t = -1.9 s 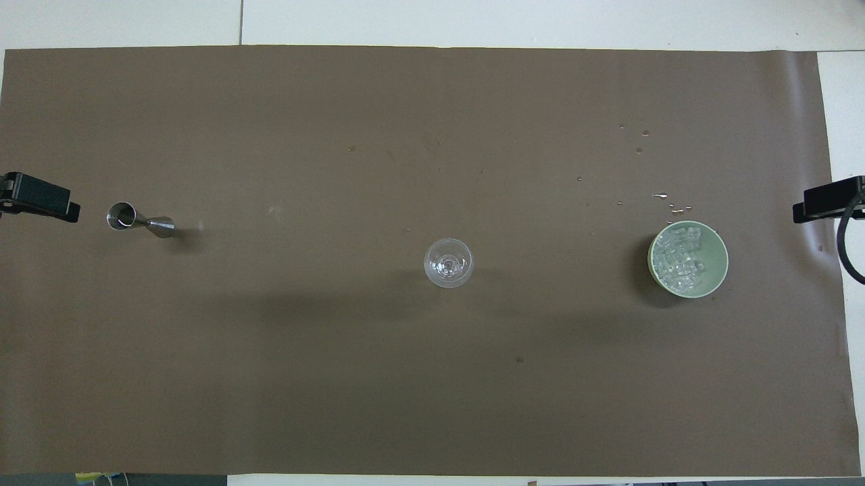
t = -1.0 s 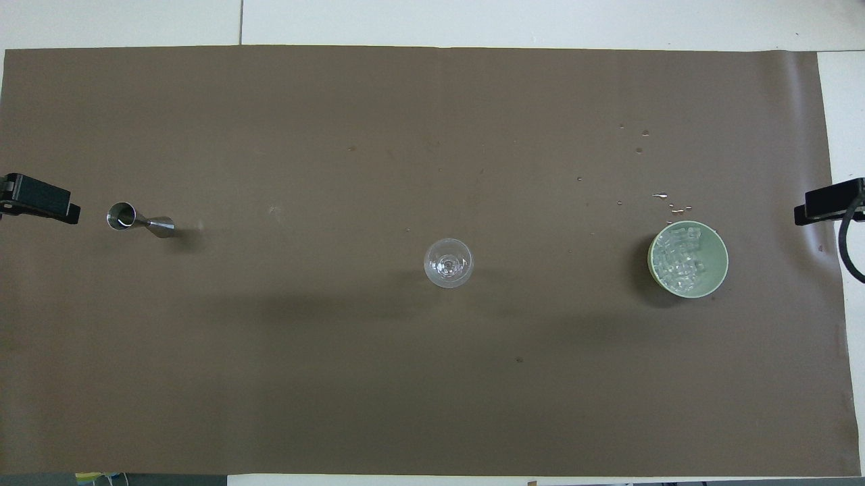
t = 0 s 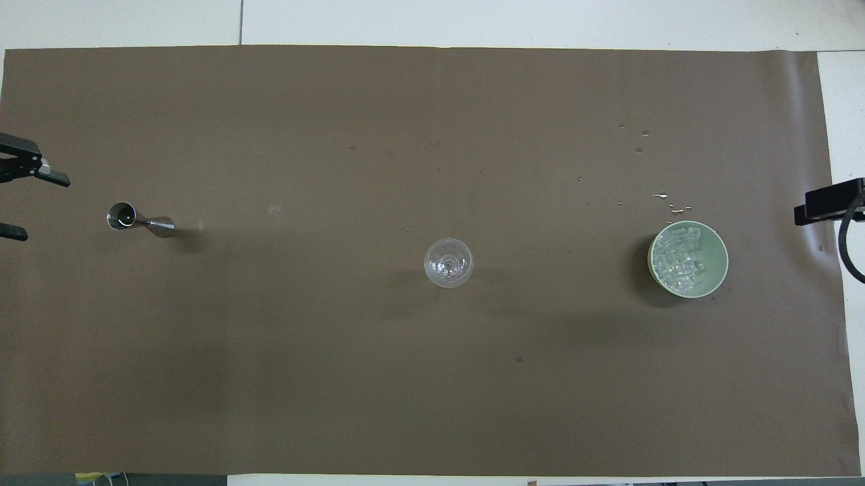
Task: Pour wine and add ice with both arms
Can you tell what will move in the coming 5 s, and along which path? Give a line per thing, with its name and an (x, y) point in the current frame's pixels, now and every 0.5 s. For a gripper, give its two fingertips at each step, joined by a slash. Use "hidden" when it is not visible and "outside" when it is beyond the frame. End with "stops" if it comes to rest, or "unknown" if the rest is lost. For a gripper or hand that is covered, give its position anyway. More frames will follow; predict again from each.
robot's left gripper: (62, 182)/(23, 232) (33, 151)/(27, 210) (39, 179)/(39, 233) (63, 196)/(67, 247) (102, 220)/(110, 266) (117, 204)/(128, 250) (118, 198)/(137, 241) (136, 202)/(154, 244) (138, 199)/(155, 237) (149, 211)/(154, 221) (153, 211)/(156, 223)
robot's right gripper: outside/(802, 216) outside/(802, 216) outside/(802, 216) outside/(801, 216) (851, 216)/(778, 215) (790, 236)/(728, 238) (748, 245)/(695, 250) (722, 247)/(676, 251) (707, 255)/(672, 259) (699, 263)/(669, 267) (697, 264)/(671, 267)

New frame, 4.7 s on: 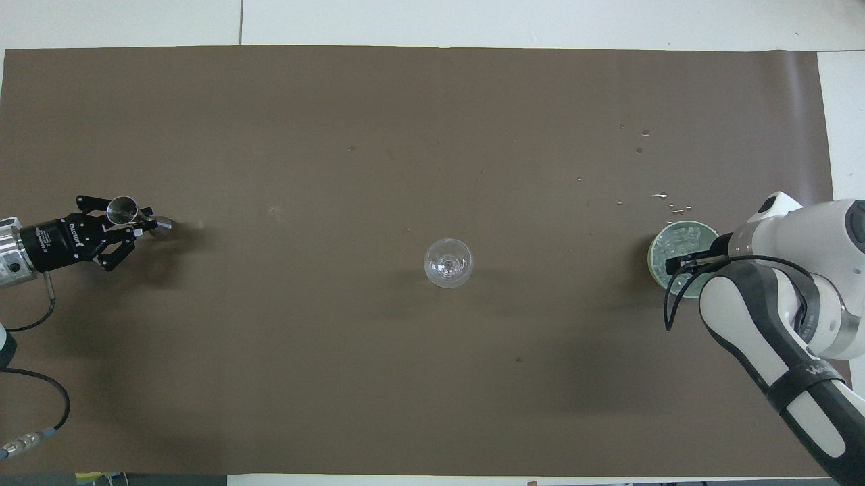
steel jigger: (139, 217) (157, 221) (273, 240) (357, 238) (408, 235) (416, 238) (418, 251) (423, 254) hidden hidden hidden
clear ice cube: (673, 267) (673, 267) (674, 267) (675, 268) (676, 269) (678, 264) (683, 249) (683, 235) (674, 224) (666, 218) (655, 214)
robot's left gripper: (150, 211)/(154, 221) (176, 215)/(178, 228) (291, 236)/(289, 250) (380, 241)/(379, 255) (398, 233)/(397, 246) (401, 232)/(399, 245) (396, 241)/(393, 254) (396, 243)/(392, 256) (401, 238)/(397, 251) stops
robot's right gripper: (699, 264)/(669, 268) (697, 264)/(671, 267) (699, 265)/(677, 267) (698, 266)/(677, 269) (693, 269)/(680, 270) (693, 267)/(680, 269) (698, 247)/(684, 250) (705, 234)/(690, 237) (692, 228)/(676, 231) (684, 227)/(667, 229) (675, 226)/(658, 228)

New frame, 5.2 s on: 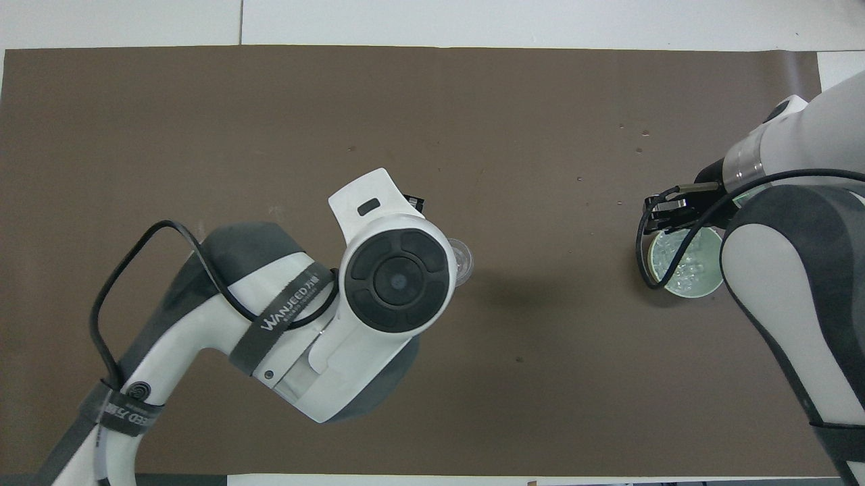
steel jigger: hidden (346, 235) (237, 220) (135, 221) (130, 211) (140, 218) (150, 221) stops
clear ice cube: (649, 213) (551, 227) (434, 244) (430, 259) (432, 261) (447, 265) stops
robot's left gripper: (401, 237)/(398, 250) (348, 210)/(345, 224) (235, 214)/(232, 228) (151, 215)/(152, 229) (144, 204)/(146, 216) (155, 212)/(157, 223) (147, 204)/(156, 239) (105, 204)/(114, 252) (34, 179)/(30, 235) outside outside
robot's right gripper: (663, 226)/(646, 227) (587, 231)/(569, 229) (465, 255)/(447, 252) (459, 265)/(442, 262) (462, 266)/(440, 262) (490, 250)/(448, 242) (632, 211)/(566, 200) (766, 210)/(699, 200) (836, 222)/(763, 214) (862, 226)/(789, 221) outside/(806, 201)

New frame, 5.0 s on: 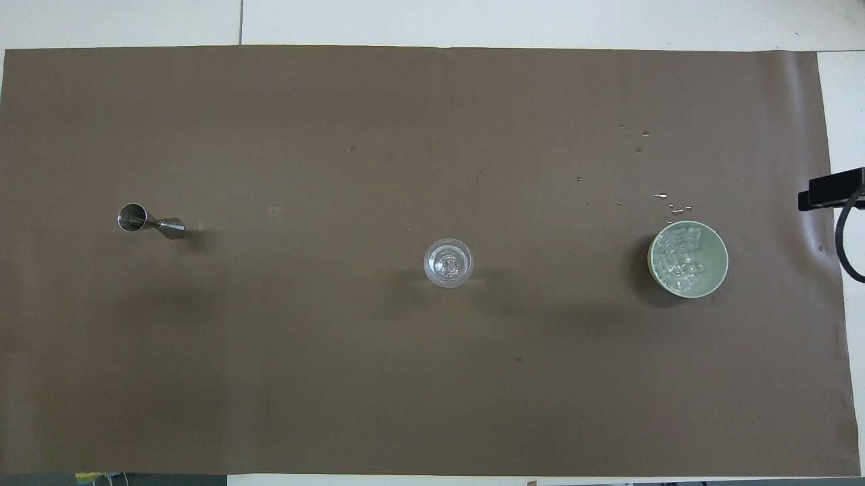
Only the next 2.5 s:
robot's left gripper: outside (29, 192)/outside (58, 216)/outside (61, 221)/outside stops
robot's right gripper: outside/(806, 201) (860, 201)/(786, 197) outside/(793, 194) outside/(801, 193) outside/(807, 202) outside/(807, 202)

